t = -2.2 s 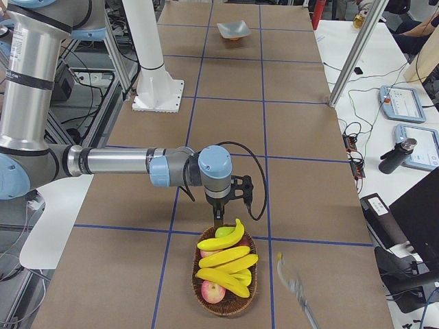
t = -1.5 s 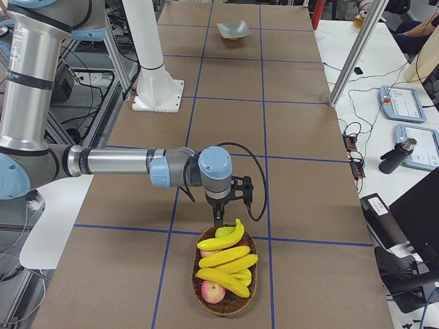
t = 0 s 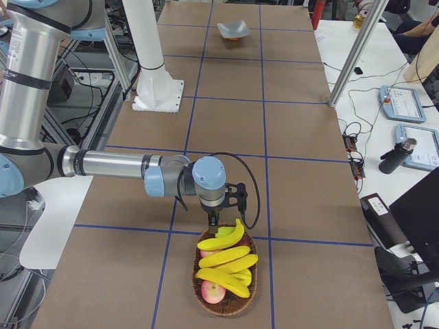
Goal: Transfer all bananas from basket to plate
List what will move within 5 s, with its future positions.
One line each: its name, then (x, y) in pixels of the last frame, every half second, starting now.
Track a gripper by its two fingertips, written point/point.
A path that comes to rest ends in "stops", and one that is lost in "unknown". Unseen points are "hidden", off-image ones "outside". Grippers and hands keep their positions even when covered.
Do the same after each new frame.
curved yellow banana: (224, 239) (224, 239) (224, 239) (223, 239) (222, 239) (222, 239) (222, 239) (222, 239) (225, 232) (230, 219) (241, 191)
robot's right gripper: (215, 202)/(215, 225) (213, 209)/(213, 233) (212, 217)/(213, 239) (210, 223)/(211, 244) (210, 229)/(210, 249) (208, 232)/(209, 251) (208, 233)/(209, 251) (208, 235)/(209, 252) (211, 237)/(211, 252) (217, 228)/(218, 238) (230, 197)/(231, 206)

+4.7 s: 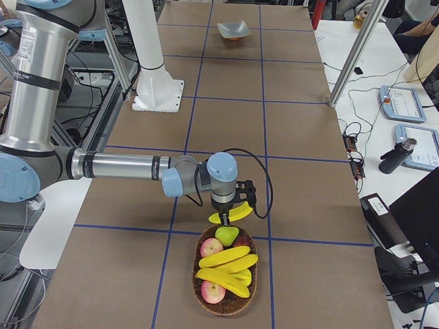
curved yellow banana: (233, 214) (246, 175) (259, 136) (255, 103) (253, 86) (251, 76) (251, 71) (251, 68) (251, 67) stops
robot's left gripper: outside outside/(249, 1) (261, 11)/(261, 13) (262, 32)/(263, 33) (261, 52)/(264, 50) (257, 61)/(260, 58) (253, 66)/(255, 61) (253, 70)/(256, 65) (253, 71)/(256, 67) stops
robot's right gripper: (221, 217)/(222, 226) (238, 180)/(240, 188) (249, 132)/(250, 139) (243, 97)/(242, 104) (236, 81)/(234, 87) (235, 72)/(233, 79) (237, 67)/(234, 73) (237, 64)/(235, 71) (237, 62)/(234, 69) stops

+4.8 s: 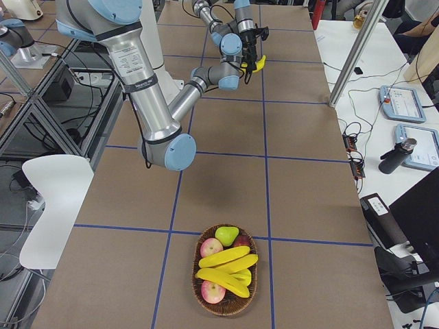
curved yellow banana: (250, 66) (247, 60) (246, 51) (246, 40) (241, 30) (237, 21) (235, 24) (233, 27) stops
robot's left gripper: (254, 72)/(255, 70) (253, 71)/(254, 69) (251, 58)/(253, 57) (255, 36)/(255, 36) (245, 25)/(246, 27) (241, 23)/(242, 25) (238, 27)/(238, 29) (236, 29)/(237, 32) (236, 27)/(237, 33) (237, 20)/(237, 23) (240, 15)/(240, 17)
robot's right gripper: (237, 61)/(234, 69) (238, 63)/(231, 79) (244, 79)/(237, 96) (250, 100)/(244, 117) (253, 105)/(247, 123) (255, 110)/(248, 127) (255, 110)/(249, 127) (254, 110)/(248, 127) (254, 110)/(248, 127) (255, 112)/(249, 129) (254, 139)/(251, 157)

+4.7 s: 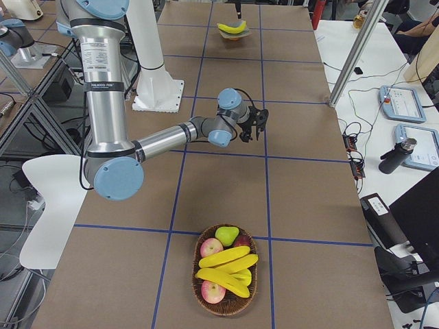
yellow banana: (235, 265) (235, 265) (235, 265) (235, 265) (235, 265) (235, 265) (236, 264) (238, 260) (245, 232) (252, 204) (259, 176)
robot's left gripper: (238, 17)/(238, 19) (242, 14)/(242, 16) (245, 16)/(245, 19) (245, 17)/(245, 20) (245, 17)/(245, 19) (245, 16)/(245, 19) (245, 16)/(245, 19) (244, 16)/(244, 19) (244, 16)/(244, 19) (246, 17)/(246, 19) (252, 26)/(252, 27)
robot's right gripper: (256, 118)/(251, 135) (251, 154)/(250, 174) (245, 200)/(248, 223) (236, 232)/(240, 256) (226, 242)/(230, 265) (223, 245)/(227, 267) (223, 250)/(226, 263) (227, 244)/(230, 255) (233, 229)/(236, 240) (242, 204)/(245, 215) (260, 164)/(261, 175)

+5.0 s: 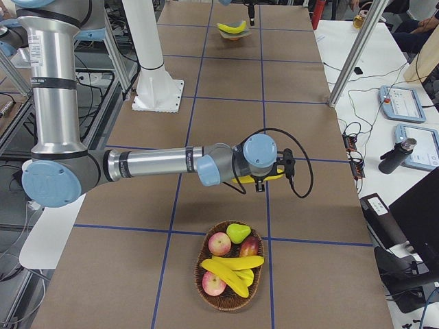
yellow banana: (259, 177) (259, 144) (260, 110) (259, 83) (252, 74) (247, 67) (245, 66) (244, 64) (244, 64) (244, 60) (244, 55)
robot's left gripper: (252, 26)/(252, 27) (256, 35)/(255, 35) (258, 43)/(257, 43) (253, 49)/(250, 48) (246, 54)/(242, 52) (242, 57)/(237, 54) (239, 61)/(234, 58) (238, 63)/(234, 60) (238, 63)/(234, 61) (237, 64)/(235, 63) (234, 57)/(233, 56)
robot's right gripper: (259, 166)/(260, 177) (265, 118)/(265, 127) (261, 88)/(260, 96) (256, 79)/(255, 87) (251, 68)/(250, 76) (247, 61)/(246, 69) (245, 59)/(244, 66) (245, 58)/(244, 66) (245, 57)/(243, 65) (245, 55)/(243, 67) (246, 59)/(243, 77)

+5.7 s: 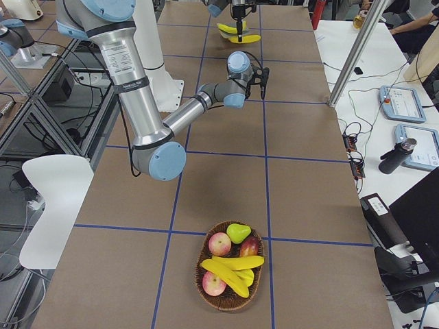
yellow banana: (245, 39) (241, 31) (238, 24) (235, 27) stops
robot's left gripper: (239, 37)/(239, 38) (236, 27)/(236, 29) (233, 25)/(233, 28) (233, 24)/(232, 28) (234, 22)/(233, 27) (240, 23)/(238, 28) (243, 25)/(242, 29) stops
robot's right gripper: (253, 79)/(249, 96) (253, 82)/(249, 99) (253, 83)/(249, 100) (253, 82)/(249, 100) (255, 86)/(251, 104) (260, 117)/(256, 136) (255, 169)/(252, 190) (239, 226)/(233, 250) (220, 247)/(214, 272) (218, 249)/(212, 275) (218, 255)/(210, 281)

